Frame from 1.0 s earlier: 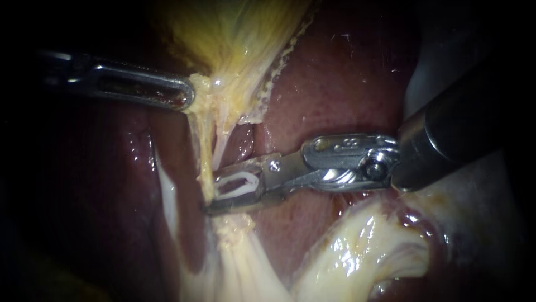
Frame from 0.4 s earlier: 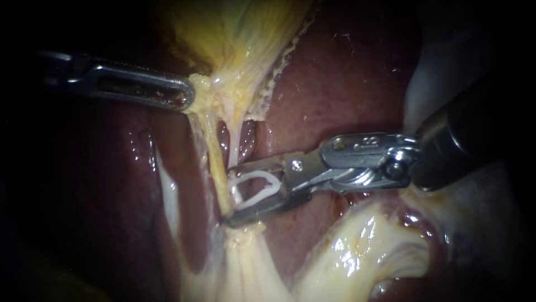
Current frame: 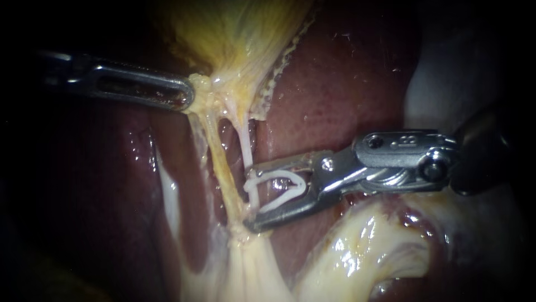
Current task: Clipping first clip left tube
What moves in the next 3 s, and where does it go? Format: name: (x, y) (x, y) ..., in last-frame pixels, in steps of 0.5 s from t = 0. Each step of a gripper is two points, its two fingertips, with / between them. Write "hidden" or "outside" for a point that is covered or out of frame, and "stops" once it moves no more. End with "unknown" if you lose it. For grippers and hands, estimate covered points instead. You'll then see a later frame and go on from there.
white surgical clip: (274, 190) (266, 193) (265, 188) (249, 194) (234, 214) (227, 231) (223, 226)
yellow tissue tube: (222, 170) (223, 172) (221, 169) (220, 169) (217, 174) (214, 177) (212, 174)
right gripper: (246, 224)/(248, 172) (240, 230)/(237, 178) (240, 219)/(239, 175) (223, 226)/(224, 183) (209, 247)/(208, 205) (201, 259)/(199, 224) (190, 240)/(192, 226)

